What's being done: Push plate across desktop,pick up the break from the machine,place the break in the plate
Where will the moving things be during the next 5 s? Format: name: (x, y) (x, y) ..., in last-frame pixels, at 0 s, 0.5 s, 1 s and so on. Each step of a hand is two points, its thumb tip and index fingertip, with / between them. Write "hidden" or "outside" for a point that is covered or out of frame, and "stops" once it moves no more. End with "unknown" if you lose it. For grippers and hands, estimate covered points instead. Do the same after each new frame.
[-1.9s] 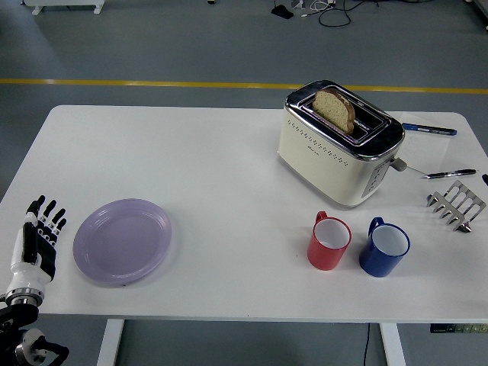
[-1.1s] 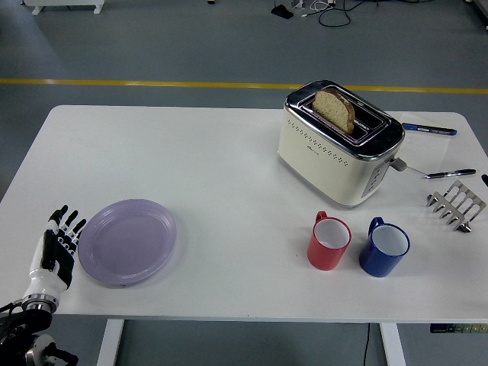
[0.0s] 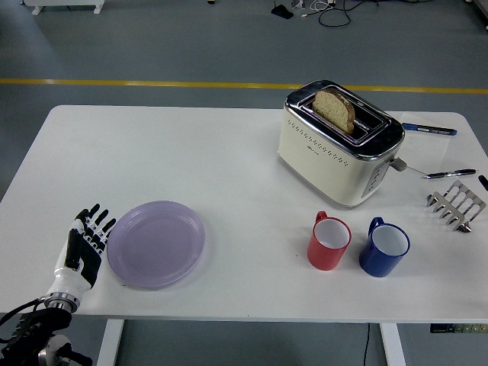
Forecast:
purple plate: (156, 244) (178, 250) (204, 256) (224, 264) stops
left robot hand: (86, 210)/(98, 204) (108, 216)/(123, 210) (127, 216)/(146, 210) (143, 218)/(165, 213) (146, 214)/(170, 210) (112, 201)/(134, 194) (88, 193)/(110, 186) (81, 192)/(105, 185) (82, 194)/(106, 187) (85, 193)/(109, 186) (86, 192)/(110, 185)
right robot hand: outside outside outside outside outside outside (388, 75)/(402, 51) (350, 87)/(362, 57) (319, 103)/(328, 68) (315, 113)/(321, 82) (327, 114)/(338, 88)

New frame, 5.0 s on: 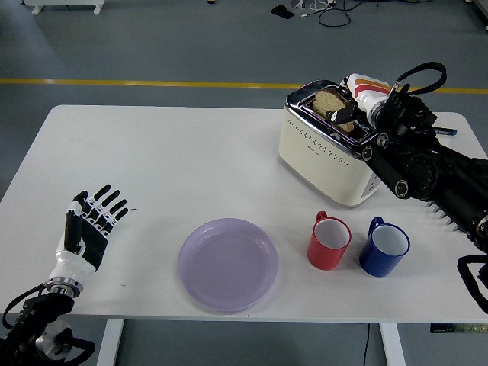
slice of bread: (333, 120) (335, 117) (355, 74) (328, 39) (233, 165) (209, 233) (227, 254) (230, 258) stops
left robot hand: (86, 192)/(110, 185) (86, 191)/(109, 184) (81, 192)/(104, 185) (77, 194)/(99, 187) (72, 197)/(95, 188) (73, 196)/(95, 188) (73, 196)/(95, 188) (75, 197)/(98, 189) (74, 197)/(97, 189) stops
right robot hand: (327, 114)/(338, 88) (333, 104)/(336, 85) (354, 54)/(358, 34) (334, 11)/(353, 2) (241, 139)/(246, 119) (216, 206)/(220, 188) (233, 228)/(236, 212) (237, 233)/(239, 216) (237, 231)/(233, 204) (229, 195)/(222, 157) (286, 38)/(300, 29)

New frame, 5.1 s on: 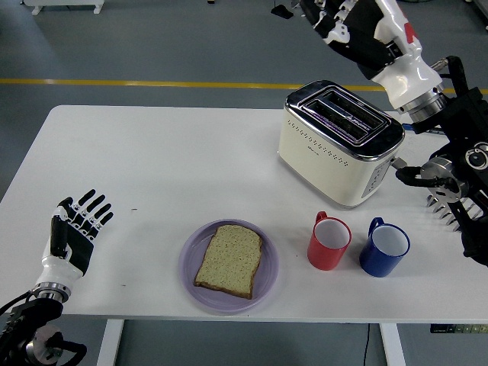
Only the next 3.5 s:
left robot hand: (72, 198)/(94, 191) (69, 200)/(91, 191) (64, 187)/(87, 178) (61, 185)/(84, 175) (51, 175)/(76, 164) (54, 176)/(79, 166) (46, 174)/(72, 165) (21, 170)/(48, 159)

